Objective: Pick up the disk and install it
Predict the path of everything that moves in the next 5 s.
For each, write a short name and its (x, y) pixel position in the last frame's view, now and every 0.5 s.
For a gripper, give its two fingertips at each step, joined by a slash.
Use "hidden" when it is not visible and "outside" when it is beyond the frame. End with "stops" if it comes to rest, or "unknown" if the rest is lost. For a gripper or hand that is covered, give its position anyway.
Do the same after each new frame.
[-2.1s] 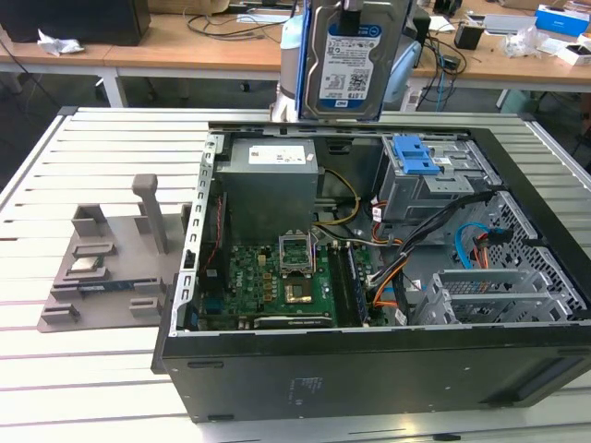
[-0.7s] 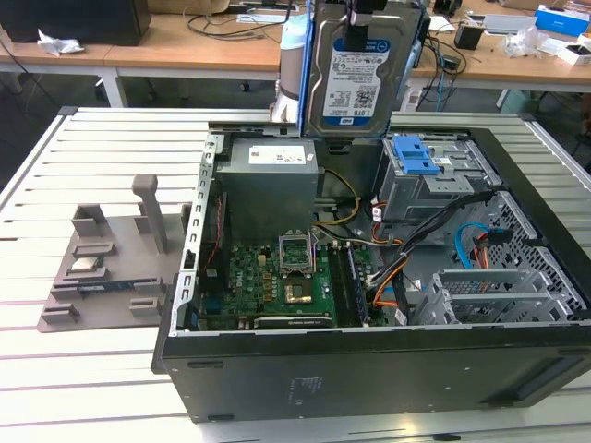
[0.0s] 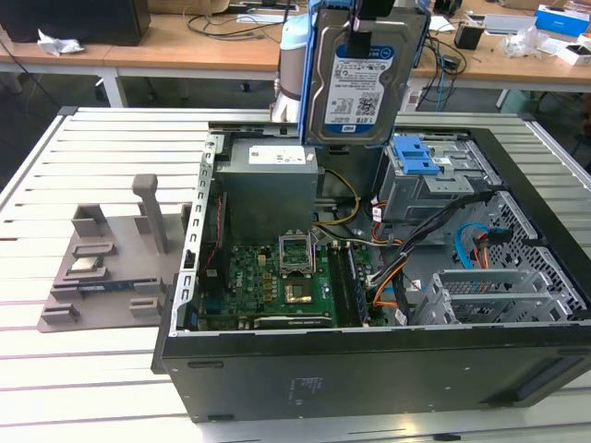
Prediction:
hard drive in blue caddy: (361, 75) (364, 82) (367, 90) (370, 97) (372, 104) (376, 111) (379, 119) (382, 127) (385, 135) (388, 141) (390, 147)
gripper: (352, 41)/(357, 52) (354, 47)/(360, 59) (357, 54)/(363, 66) (360, 62)/(367, 75) (363, 69)/(371, 83) (366, 77)/(374, 91) (369, 83)/(377, 98) (371, 88)/(379, 104) (374, 96)/(383, 114) (377, 102)/(386, 121) (380, 108)/(389, 127)

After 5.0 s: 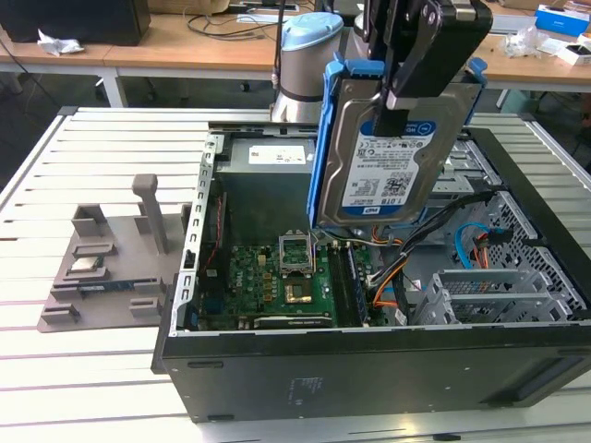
hard drive in blue caddy: (390, 147) (393, 154) (396, 160) (399, 167) (402, 174) (415, 175) (428, 176) (442, 176) (457, 176) (472, 177) (485, 178)
gripper: (380, 108)/(389, 127) (382, 115)/(392, 135) (385, 122)/(395, 143) (388, 129)/(398, 151) (389, 134)/(400, 156) (392, 135)/(403, 157) (415, 136)/(428, 158) (432, 136)/(445, 158) (448, 136)/(463, 158) (461, 136)/(477, 158) (479, 136)/(496, 158)

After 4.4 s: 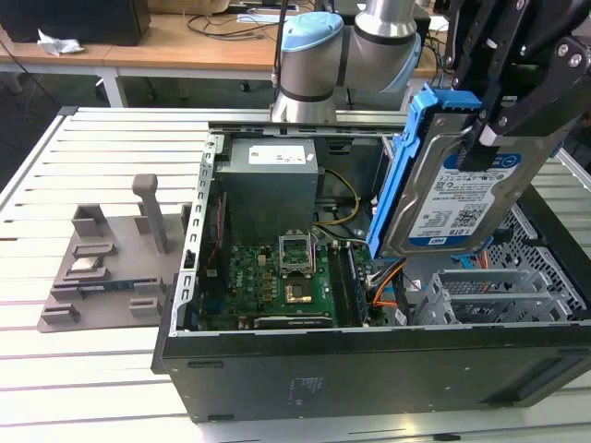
hard drive in blue caddy: (469, 176) (483, 178) (496, 180) (510, 181) (524, 183) (534, 187) (543, 193) (547, 194) (550, 195) stops
gripper: (459, 136)/(475, 158) (475, 136)/(492, 158) (492, 137)/(510, 158) (507, 137)/(525, 158) (524, 140)/(543, 161) (536, 152)/(556, 174) (543, 155)/(563, 176) (547, 156)/(567, 178) (551, 157)/(571, 179) stops

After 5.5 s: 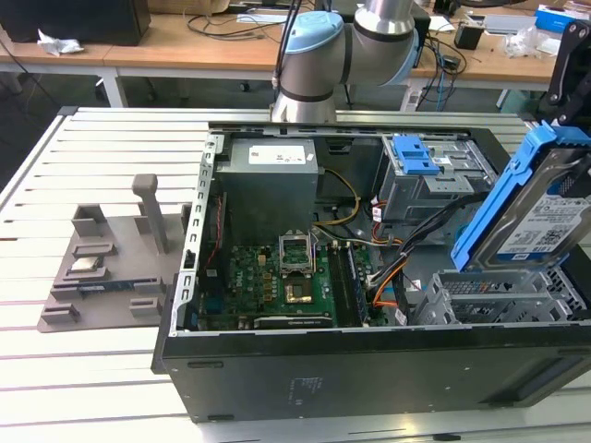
hard drive in blue caddy: (554, 199) (552, 205) (551, 215) (550, 217) (547, 221) (542, 227) (535, 233) (527, 240) (520, 249) (505, 266) (489, 286)
gripper: (553, 164)/(573, 185) (550, 171)/(569, 193) (552, 181)/(571, 204) (552, 181)/(571, 204) (548, 185)/(567, 208) (544, 191)/(562, 214) (538, 196)/(556, 218) (530, 207)/(547, 229) (524, 216)/(539, 238) stops

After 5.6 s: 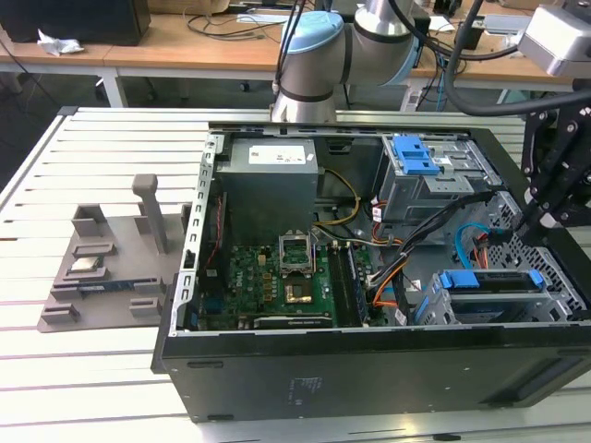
gripper: (527, 223)/(534, 233) (530, 228)/(530, 228) (540, 227)/(541, 228) (553, 227)/(554, 228) (561, 227)/(561, 227) (559, 228)/(559, 228) (550, 227)/(551, 228) (532, 220)/(533, 220) (519, 220)/(519, 220) (516, 222)/(517, 222) (512, 215)/(521, 229)

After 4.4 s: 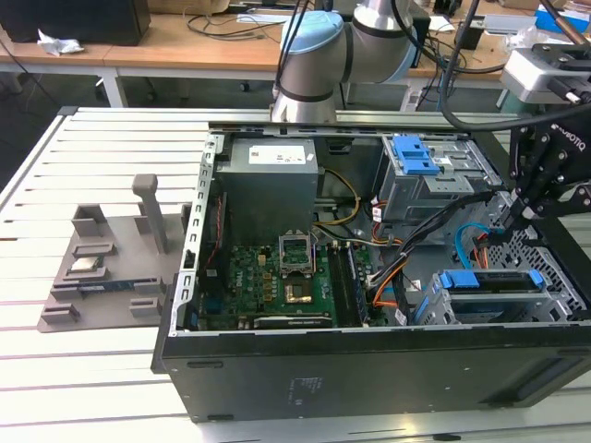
gripper: (516, 222)/(517, 222) (513, 217)/(520, 227) (508, 217)/(520, 234) (502, 225)/(514, 242) (505, 231)/(510, 238) (514, 247)/(518, 252) (515, 255)/(519, 260) (517, 258)/(521, 263) stops

